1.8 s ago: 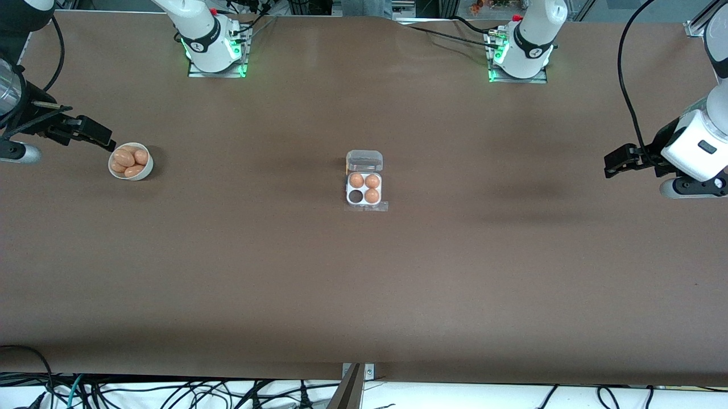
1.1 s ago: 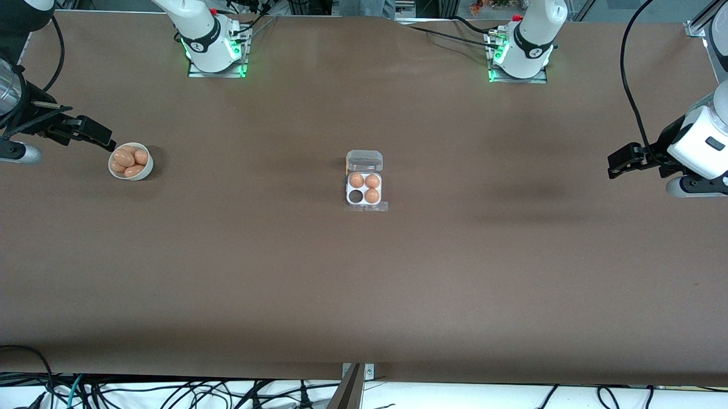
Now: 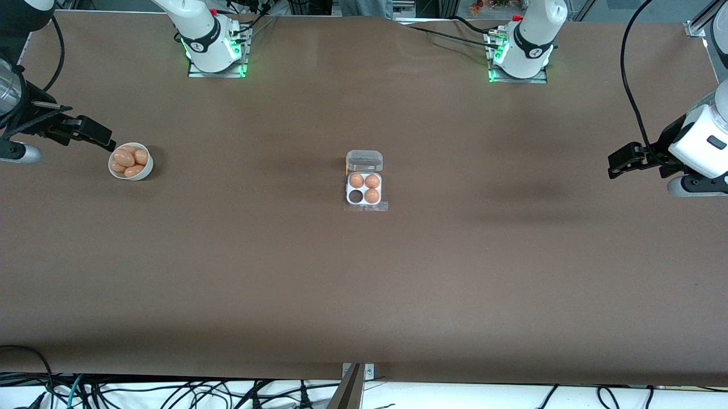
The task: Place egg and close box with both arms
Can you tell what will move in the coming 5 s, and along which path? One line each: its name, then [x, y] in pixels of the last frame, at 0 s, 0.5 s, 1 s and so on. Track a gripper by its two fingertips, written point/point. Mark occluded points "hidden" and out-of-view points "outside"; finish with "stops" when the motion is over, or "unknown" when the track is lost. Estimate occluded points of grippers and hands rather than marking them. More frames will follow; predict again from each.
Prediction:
robot's right gripper: [70, 142]/[111, 148] [70, 142]/[111, 148] [72, 144]/[113, 149] [79, 161]/[116, 163] [83, 172]/[115, 172] [93, 162]/[123, 159] [96, 154]/[125, 150] [99, 156]/[128, 152] [106, 157]/[131, 154] [113, 159]/[134, 156] [116, 159]/[133, 157]

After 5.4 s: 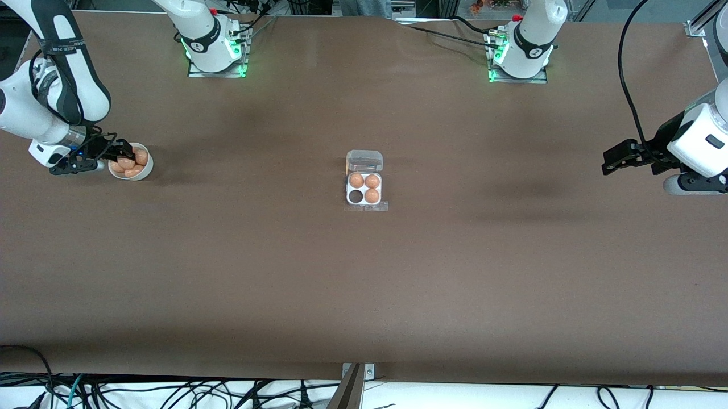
brown egg: [125, 161] [125, 161] [124, 162] [126, 166] [168, 179] [215, 189] [248, 198] [277, 204] [305, 203] [331, 196] [348, 193]
robot's right gripper: [118, 159]/[132, 157] [118, 159]/[132, 157] [116, 160]/[130, 158] [117, 165]/[131, 163] [160, 174]/[174, 174] [208, 187]/[221, 189] [242, 193]/[255, 194] [272, 205]/[283, 199] [301, 209]/[308, 194] [330, 204]/[333, 187] [347, 199]/[349, 183]

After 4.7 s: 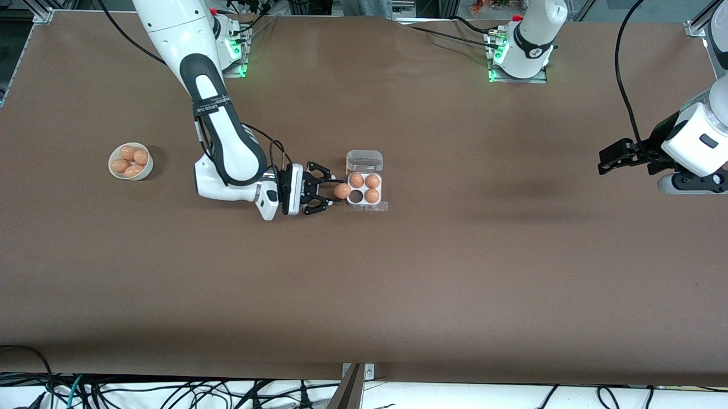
brown egg: [342, 191] [352, 194] [358, 194] [361, 192] [359, 193] stops
robot's left gripper: [602, 170]/[648, 169] [602, 170]/[648, 169] [602, 170]/[648, 169] [602, 170]/[648, 169] [603, 170]/[649, 169] [601, 169]/[647, 169] [546, 163]/[590, 163] [459, 153]/[485, 148] [403, 135]/[413, 133] [376, 122]/[381, 122] [364, 126]/[368, 125]
robot's right gripper: [341, 198]/[342, 182] [352, 200]/[353, 184] [357, 202]/[358, 187] [360, 200]/[361, 184] [360, 204]/[361, 178] [347, 221]/[350, 189] [241, 239]/[256, 208] [152, 203]/[185, 186] [100, 151]/[142, 152] [45, 122]/[91, 129] [61, 135]/[105, 141]

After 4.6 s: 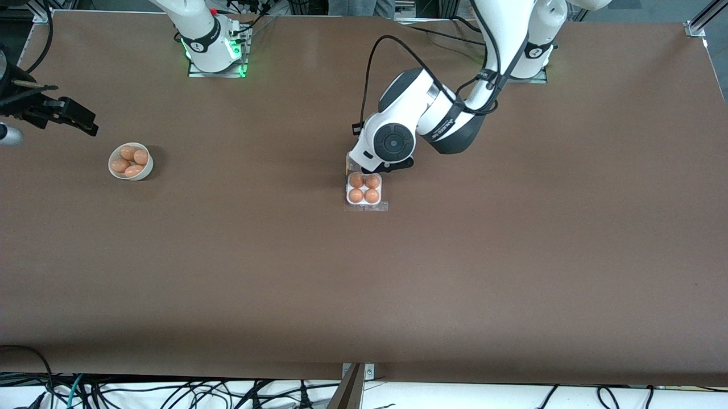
robot's left gripper: [373, 122]/[378, 122] [363, 128]/[367, 127] [359, 135]/[362, 135] [360, 142]/[362, 142] [361, 148]/[363, 147] [361, 152]/[364, 152] [366, 170]/[368, 170] [392, 200]/[415, 196] [486, 221]/[525, 216] [550, 224]/[593, 217] [608, 212]/[655, 209]
robot's right gripper: [47, 125]/[93, 131] [62, 135]/[106, 142] stops

